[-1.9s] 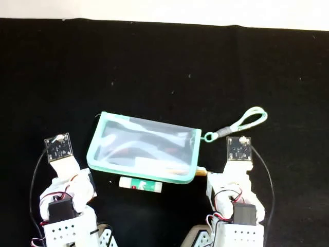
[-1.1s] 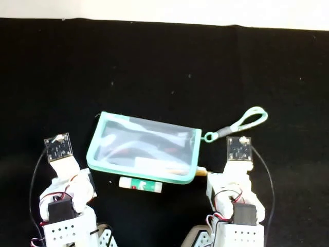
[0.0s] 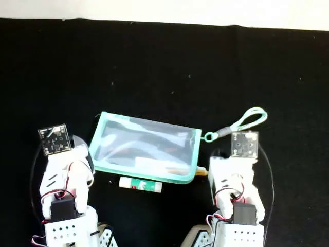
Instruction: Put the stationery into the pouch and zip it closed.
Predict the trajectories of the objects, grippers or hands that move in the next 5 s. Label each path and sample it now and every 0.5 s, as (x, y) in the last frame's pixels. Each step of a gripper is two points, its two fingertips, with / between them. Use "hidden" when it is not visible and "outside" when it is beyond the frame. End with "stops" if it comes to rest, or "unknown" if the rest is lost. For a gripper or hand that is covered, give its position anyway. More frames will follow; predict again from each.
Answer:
left gripper: (69, 137)/(73, 135) (61, 132)/(66, 130) (55, 138)/(75, 133) (46, 143)/(81, 136) (35, 133)/(75, 125) (38, 105)/(77, 100) (57, 116)/(99, 116) (75, 126)/(121, 131) (85, 132)/(131, 140) stops
right gripper: (215, 150)/(219, 149) (220, 147)/(225, 147) (229, 153)/(233, 153) (241, 162)/(246, 162) (252, 147)/(256, 146) (246, 120)/(251, 119) (254, 115)/(258, 114) (261, 109)/(266, 109) (254, 114)/(259, 115) (252, 115)/(258, 117) (254, 113)/(260, 118)

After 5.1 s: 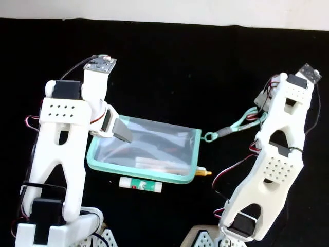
clear pouch with mint trim: (146, 148) (146, 148) (146, 148) (148, 147) (153, 141) (153, 133) (140, 130) (145, 136) (145, 136) (125, 140) (116, 149)
yellow pen: (176, 170) (176, 170) (176, 170) (176, 170) (178, 174) (178, 178) (176, 178) stops
left gripper: (86, 134)/(131, 142) (86, 134)/(131, 142) (86, 134)/(131, 142) (86, 134)/(131, 142) (85, 131)/(131, 139) (82, 119)/(131, 124) (79, 99)/(131, 101) (68, 84)/(128, 81) (39, 85)/(99, 73) (12, 92)/(70, 73) (6, 100)/(61, 80)
right gripper: (254, 113)/(261, 118) (249, 113)/(253, 116) (258, 113)/(261, 115) (264, 103)/(267, 105) (264, 78)/(268, 80) (249, 44)/(254, 45) (225, 27)/(232, 27) (209, 16)/(217, 16) (159, 13)/(167, 12) (103, 17)/(111, 13) (72, 22)/(81, 17)

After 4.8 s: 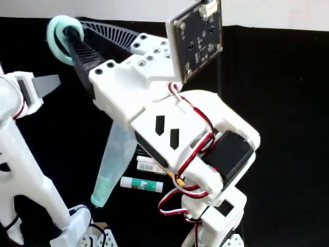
clear pouch with mint trim: (116, 147) (115, 153) (115, 140) (144, 122) (157, 119) (171, 115) (188, 108) (199, 98) (190, 84) (180, 89) (169, 105)
yellow pen: (175, 178) (175, 178) (175, 178) (175, 178) (175, 178) (176, 176) (178, 174) stops
left gripper: (4, 98)/(60, 77) (8, 103)/(64, 84) (0, 102)/(54, 81) (0, 104)/(54, 83) (0, 104)/(54, 83) (1, 105)/(55, 84) (2, 107)/(57, 87) (3, 108)/(58, 90) (6, 108)/(61, 90) (16, 108)/(72, 94) (27, 91)/(86, 77)
right gripper: (67, 28)/(75, 23) (81, 11)/(91, 8) (90, 0)/(100, 0) (141, 0)/(152, 0) (162, 0)/(172, 0) (179, 0)/(188, 0) (191, 0)/(199, 0) (201, 0)/(208, 0) (198, 0)/(205, 0) (181, 0)/(188, 0) (164, 0)/(172, 0)

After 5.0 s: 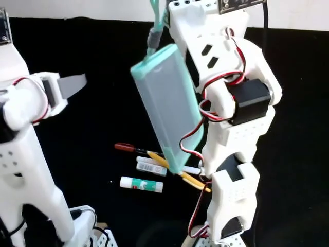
clear pouch with mint trim: (169, 105) (172, 102) (179, 111) (181, 115) (176, 114) (176, 114) (176, 114) (175, 116) (174, 118) (168, 111) (153, 93)
yellow pen: (179, 171) (179, 171) (179, 172) (178, 173) (178, 173) (178, 173) (179, 174) (180, 177) (181, 179) stops
white eraser with barcode: (152, 168) (152, 168) (151, 169) (151, 169) (151, 169) (151, 169) (151, 171) (151, 174) (151, 177) stops
left gripper: (27, 91)/(86, 77) (58, 89)/(114, 58) (80, 83)/(133, 55) (99, 81)/(149, 55) (112, 84)/(158, 61) (117, 87)/(158, 67) (115, 93)/(154, 76) (121, 99)/(147, 89) (127, 104)/(140, 101) (127, 104)/(132, 105) (112, 90)/(117, 92)
right gripper: (164, 0)/(172, 0) (166, 0)/(173, 0) (173, 0)/(182, 0) (175, 0)/(184, 0) (172, 0)/(181, 0) (173, 0)/(182, 0) (175, 0)/(184, 0) (176, 0)/(185, 0) (178, 0)/(186, 0) (192, 0)/(201, 0) (234, 0)/(244, 0)

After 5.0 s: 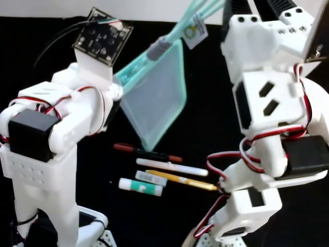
clear pouch with mint trim: (153, 93) (161, 107) (170, 113) (197, 108) (210, 104) (208, 102) (208, 102) (206, 111) (205, 120) (204, 123) (203, 121)
white pen: (172, 167) (172, 166) (176, 166) (179, 167) stops
left gripper: (112, 90)/(117, 92) (111, 98)/(116, 100) (109, 107)/(119, 109) (100, 107)/(127, 110) (93, 90)/(135, 87) (139, 55)/(177, 54) (167, 63)/(205, 67) (165, 76)/(190, 79) (163, 89)/(175, 91) (164, 103)/(170, 104) (168, 116)/(173, 118)
right gripper: (234, 0)/(244, 0) (253, 0)/(262, 0) (260, 0)/(269, 0) (261, 0)/(271, 0) (253, 0)/(263, 0) (253, 0)/(263, 0) (253, 0)/(263, 0) (253, 0)/(263, 0) (253, 0)/(263, 0) (255, 0)/(264, 0) (257, 0)/(266, 0)

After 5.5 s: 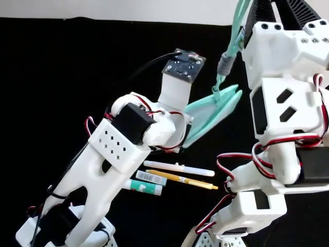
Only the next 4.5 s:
clear pouch with mint trim: (202, 119) (207, 121) (202, 113) (197, 111) (182, 91) (164, 68) (164, 72) stops
left gripper: (171, 130)/(176, 132) (165, 116)/(170, 118) (159, 103)/(164, 104) (155, 100)/(161, 101) (141, 85)/(147, 85) (122, 68)/(127, 67) stops
right gripper: (260, 0)/(269, 0) (260, 0)/(269, 0) (260, 0)/(269, 0) (259, 0)/(269, 0) (259, 0)/(268, 0) (264, 0)/(274, 0) (275, 0)/(285, 0) (302, 9)/(310, 9) (324, 19)/(328, 20) (297, 38)/(300, 40)

